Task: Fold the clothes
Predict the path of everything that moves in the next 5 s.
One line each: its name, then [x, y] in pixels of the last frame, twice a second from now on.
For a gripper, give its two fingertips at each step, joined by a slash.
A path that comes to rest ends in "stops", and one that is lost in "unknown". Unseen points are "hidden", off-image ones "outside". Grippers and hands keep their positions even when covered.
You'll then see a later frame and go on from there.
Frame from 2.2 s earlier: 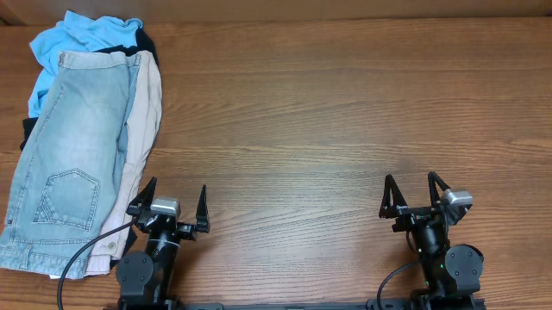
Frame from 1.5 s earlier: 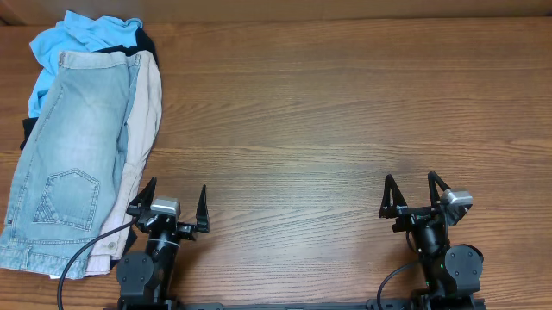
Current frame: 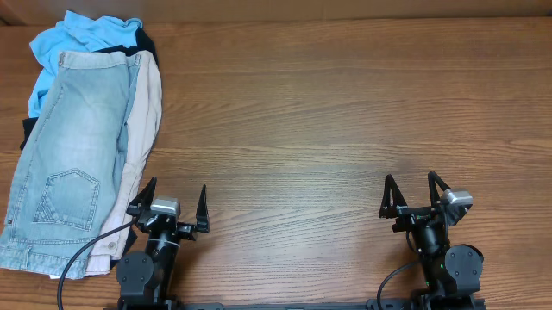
light blue denim shorts: [72, 164] [72, 164] [72, 164] [72, 164] [72, 164] [72, 164] [72, 164] [72, 164] [88, 162] [163, 153] [289, 140]
robot's left gripper: [156, 180]/[203, 187] [156, 180]/[203, 187] [158, 179]/[204, 187] [149, 178]/[199, 186] [124, 157]/[179, 162] [117, 137]/[164, 136] [104, 151]/[135, 147] [109, 154]/[121, 153] [121, 152]/[121, 152] [227, 105]/[227, 105] [309, 95]/[339, 112]
robot's right gripper: [389, 177]/[430, 174] [389, 177]/[430, 174] [386, 178]/[427, 174] [395, 171]/[437, 163] [385, 116]/[430, 116] [354, 105]/[388, 105] [357, 113]/[383, 113] [358, 114]/[382, 114] [359, 115]/[381, 115] [362, 115]/[382, 116] [401, 116]/[423, 125]

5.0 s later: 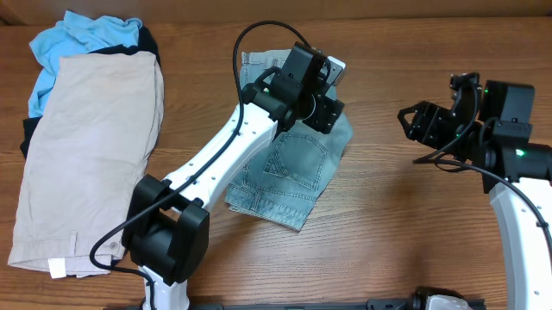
light blue denim shorts: [289, 140] [289, 140] [289, 140] [289, 135] [289, 127] [323, 129] [358, 130] [392, 132] [383, 136] [328, 142] [294, 145]
robot's left gripper: [309, 95]/[339, 112] [193, 71]/[236, 72] [137, 77]/[181, 68] [134, 80]/[178, 71] [134, 81]/[178, 72] [151, 77]/[196, 74] [246, 61]/[282, 83] [295, 85]/[320, 110] [285, 97]/[311, 120] [196, 138]/[230, 151] [194, 113]/[232, 130]
robot's right gripper: [401, 116]/[423, 125] [324, 138]/[351, 135] [227, 185]/[260, 172] [251, 180]/[256, 179] [323, 120]/[324, 120] [488, 141]/[491, 144] [477, 144]/[499, 166] [452, 131]/[475, 150] [450, 133]/[474, 153] [451, 131]/[475, 150] [448, 127]/[476, 144]

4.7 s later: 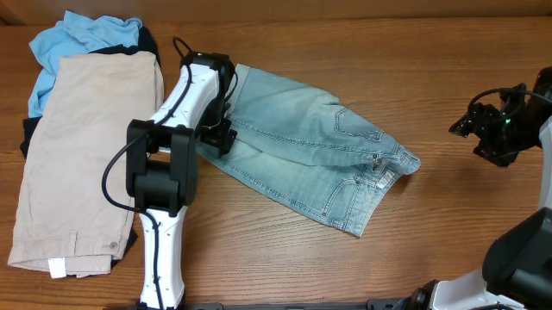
light blue denim shorts: [296, 145] [293, 145] [293, 145] [293, 145] [287, 149] [283, 149] [281, 147] [280, 147] [282, 151] [277, 156] [278, 151]
robot's left gripper: [184, 140]/[220, 154] [196, 100]/[236, 118] [201, 105]/[237, 110] [212, 110]/[235, 115] [220, 120]/[220, 120] [224, 60]/[224, 60] [225, 67]/[225, 67] [222, 72]/[223, 72] [220, 79]/[220, 79] [207, 84]/[207, 84] outside
robot's right gripper: [450, 131]/[474, 150] [426, 136]/[458, 148] [367, 155]/[397, 161] [369, 153]/[399, 160] [375, 158]/[395, 164] [370, 169]/[390, 175] [377, 189]/[399, 197] [377, 183]/[395, 189] [389, 196]/[389, 196] [399, 201]/[399, 201] [418, 107]/[428, 114]

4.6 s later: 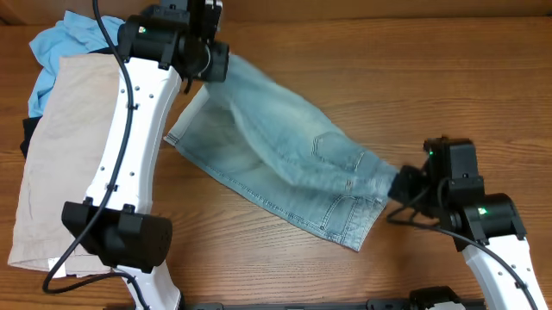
light blue denim shorts: [275, 157] [279, 150] [283, 142] [285, 139] [286, 141] [292, 151] [299, 161] stops
robot's left gripper: [210, 67]/[210, 67] outside/[282, 7] [213, 57]/[254, 59] [180, 89]/[224, 90] [205, 124]/[242, 127] [203, 127]/[243, 131] [201, 134]/[241, 138] [219, 117]/[254, 127] [236, 75]/[263, 89] [220, 82]/[245, 93] [239, 95]/[241, 96]
robot's right gripper: [397, 184]/[397, 184] [422, 90]/[449, 112] [408, 123]/[439, 148] [371, 161]/[397, 170] [351, 174]/[368, 179] [350, 211]/[377, 223] [395, 206]/[419, 232] [391, 161]/[416, 178] [368, 170]/[396, 181] stops

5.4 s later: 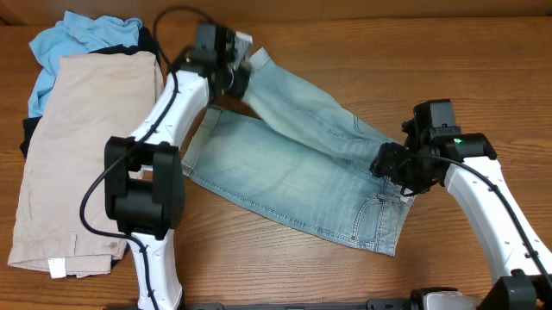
light blue denim shorts: [300, 161] [304, 155] [307, 151] [310, 150] [310, 150] [310, 150] [310, 150] [308, 152] [298, 155] stops
robot's left gripper: [240, 71]/[241, 71] [267, 12]/[267, 12] [280, 4]/[280, 4] [250, 38]/[286, 46] [254, 36]/[275, 45] [263, 54]/[264, 54] [263, 67]/[264, 67] [246, 88]/[246, 88] [195, 118]/[203, 118] [179, 69]/[197, 69] [168, 135]/[218, 135]
robot's right gripper: [372, 167]/[395, 176] [403, 138]/[422, 147] [409, 124]/[428, 134] [407, 117]/[433, 131] [406, 123]/[432, 137] [405, 125]/[431, 139] [405, 126]/[431, 139] [404, 134]/[430, 148] [397, 152]/[426, 168] [422, 144]/[456, 165] [429, 198]/[461, 228]

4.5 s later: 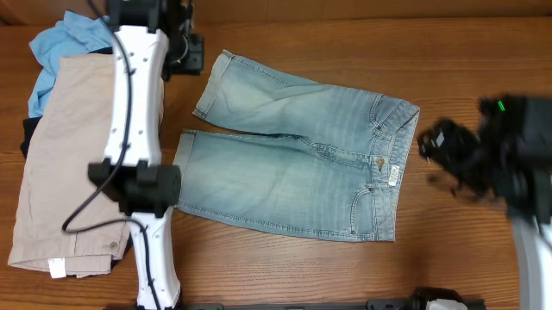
light blue denim shorts: [298, 155] [298, 155] [298, 155] [298, 155] [298, 155] [298, 155] [298, 156] [298, 156] [298, 157] [298, 148] [300, 135]
robot's left gripper: [179, 69]/[197, 69] [168, 135]/[218, 135] [165, 201]/[202, 180] [178, 212]/[205, 186] [171, 221]/[192, 192] [177, 213]/[189, 195] [176, 214]/[188, 197] [181, 206]/[182, 205] [181, 206]/[182, 206] [179, 209]/[179, 209] [164, 140]/[165, 140]
robot's right gripper: [422, 144]/[456, 165] [429, 198]/[461, 228] [410, 190]/[442, 225] [391, 191]/[419, 226] [379, 198]/[404, 224] [377, 204]/[398, 225] [371, 207]/[391, 225] [357, 215]/[376, 232] [368, 229]/[384, 246] [375, 235]/[376, 236] [407, 187]/[408, 188]

